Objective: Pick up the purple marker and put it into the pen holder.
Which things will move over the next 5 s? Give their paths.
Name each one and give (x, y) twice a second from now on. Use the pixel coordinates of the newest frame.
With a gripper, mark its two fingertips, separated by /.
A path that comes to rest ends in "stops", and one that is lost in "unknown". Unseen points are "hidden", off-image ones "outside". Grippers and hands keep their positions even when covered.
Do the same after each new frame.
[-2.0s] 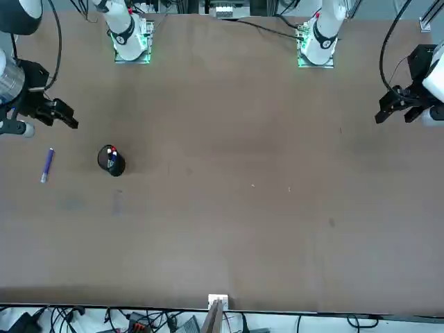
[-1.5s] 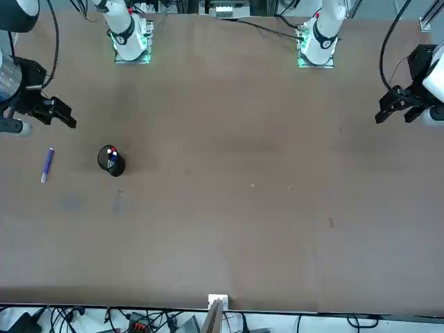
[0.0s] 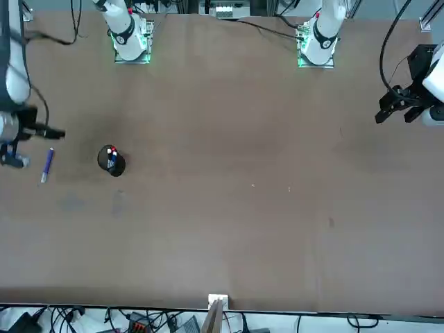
purple marker: (47, 165) (47, 165) (47, 165) (47, 165) (47, 165) (47, 165) (45, 164) (42, 162) (38, 159) (40, 161) (53, 163)
left gripper: (65, 133)/(60, 137) (54, 158)/(51, 163) (50, 172)/(46, 176) (52, 176)/(49, 180) (55, 179)/(52, 183) (54, 180)/(51, 183) (50, 179)/(47, 183) (44, 179)/(41, 183) (38, 178)/(35, 182) (36, 182)/(32, 187) (49, 181)/(38, 194)

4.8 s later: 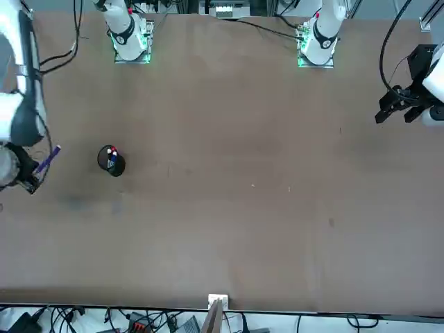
purple marker: (44, 163) (62, 163) (74, 160) hidden hidden hidden hidden hidden hidden hidden (110, 156)
left gripper: (38, 186)/(32, 193) (60, 176)/(44, 196) (76, 173)/(67, 185) (87, 166)/(83, 173) (85, 155)/(82, 162) (77, 144)/(74, 154) (83, 144)/(78, 153) (90, 135)/(83, 142) (97, 126)/(87, 131) (92, 136)/(85, 142) (84, 164)/(83, 172)

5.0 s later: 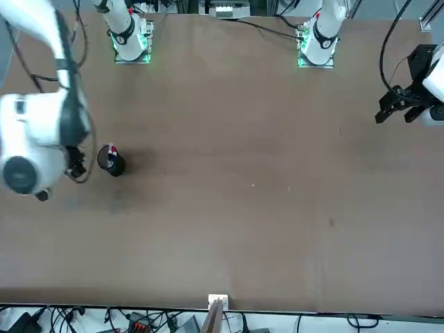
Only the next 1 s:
left gripper: (84, 164)/(83, 172) (71, 157)/(67, 170) (74, 158)/(72, 164)

